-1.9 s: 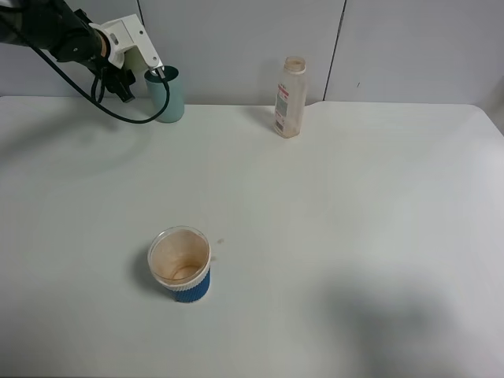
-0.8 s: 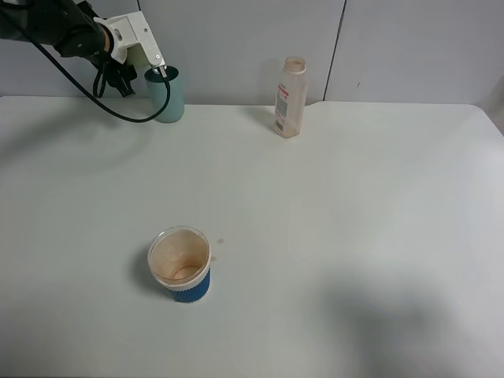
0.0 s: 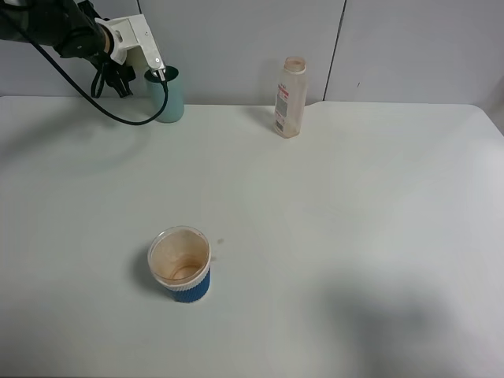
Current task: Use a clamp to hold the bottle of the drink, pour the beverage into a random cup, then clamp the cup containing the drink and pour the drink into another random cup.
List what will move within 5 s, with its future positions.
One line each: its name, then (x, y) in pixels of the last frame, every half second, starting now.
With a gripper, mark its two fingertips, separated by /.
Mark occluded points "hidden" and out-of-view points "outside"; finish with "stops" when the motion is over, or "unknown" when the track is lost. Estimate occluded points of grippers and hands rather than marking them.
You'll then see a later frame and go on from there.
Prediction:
light green cup: (132, 57) (131, 58) (131, 59) (130, 59) (129, 58) (127, 57) (125, 57) (123, 59) (121, 60) (120, 57) (119, 55)
black robot gripper: (131, 77)/(116, 44) (130, 79)/(117, 45) (129, 79)/(117, 45) (128, 79)/(117, 44) (126, 79)/(117, 43) (122, 78)/(117, 41) (120, 77)/(116, 41) (117, 79)/(115, 42) (115, 79)/(115, 42) (114, 76)/(114, 39) (113, 73)/(114, 36)

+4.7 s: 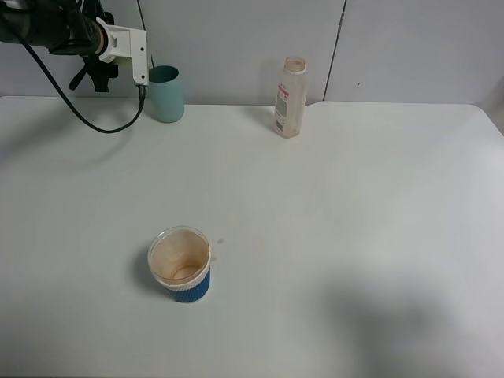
light green cup: (120, 54) (119, 55) (120, 55) (121, 54) (121, 46) (117, 37) (107, 31) (98, 33) (81, 55) (79, 77) (80, 98)
black robot gripper: (113, 73)/(114, 36) (112, 73)/(114, 36) (113, 73)/(115, 37) (115, 72)/(115, 36) (117, 64)/(112, 29) (116, 54)/(101, 22) (111, 48)/(87, 20) (105, 50)/(76, 25) (92, 69)/(60, 49) (95, 90)/(60, 75) (103, 112)/(64, 103)

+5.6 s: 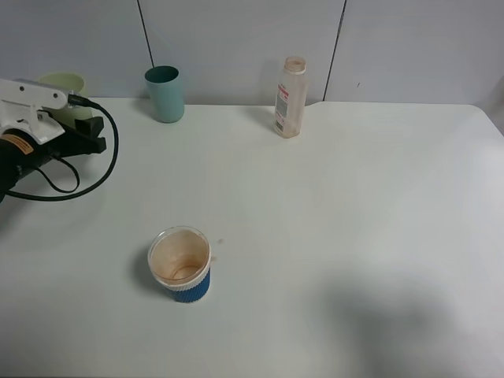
light green cup: (72, 116) (84, 147) (87, 152) (89, 141) stops
black robot gripper: (98, 124)/(54, 124) (108, 153)/(68, 150) (110, 157)/(71, 154) (114, 148)/(74, 147) (118, 143)/(78, 142) (120, 143)/(76, 141) (122, 141)/(73, 140) (115, 126)/(66, 129) (103, 117)/(52, 123) (87, 66)/(28, 67) (56, 17)/(7, 19)

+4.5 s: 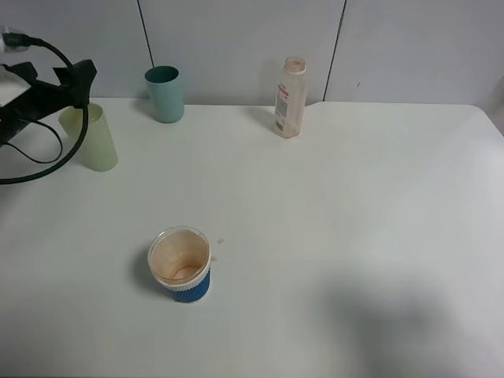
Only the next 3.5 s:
black robot gripper: (88, 68)/(29, 69) (57, 19)/(8, 21) outside outside outside outside outside outside

